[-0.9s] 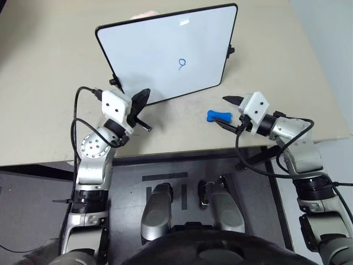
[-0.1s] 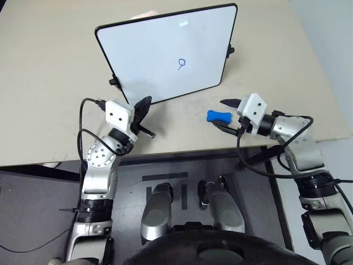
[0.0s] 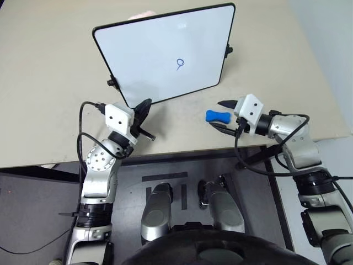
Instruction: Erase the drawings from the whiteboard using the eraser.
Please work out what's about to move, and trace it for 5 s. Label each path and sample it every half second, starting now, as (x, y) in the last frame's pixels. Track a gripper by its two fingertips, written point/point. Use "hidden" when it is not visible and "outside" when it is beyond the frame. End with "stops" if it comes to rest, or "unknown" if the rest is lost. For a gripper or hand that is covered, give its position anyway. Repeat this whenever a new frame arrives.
blue bone-shaped eraser: (218, 116) (219, 117) (218, 116) (199, 82) (180, 56) (180, 75) (174, 49) (171, 63) (162, 60) (166, 76) (166, 64)
left gripper: (151, 99)/(149, 99) (152, 99)/(150, 98) (153, 98)/(150, 98) (155, 96)/(152, 96) (156, 94)/(153, 94) stops
right gripper: (217, 103)/(209, 123) (219, 106)/(212, 123) (220, 112)/(215, 120) (201, 78)/(197, 85) (184, 52)/(182, 59) (183, 71)/(182, 76) (178, 44)/(176, 50) (175, 59)/(173, 65) (165, 56)/(164, 62) (169, 72)/(168, 77) (169, 59)/(168, 65)

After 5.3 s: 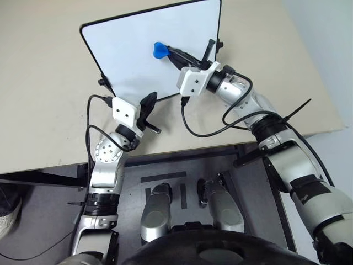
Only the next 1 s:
blue bone-shaped eraser: (164, 51) (192, 95) (206, 104)
right gripper: (168, 47)/(167, 53) (195, 93)/(193, 98) (208, 100)/(202, 121)

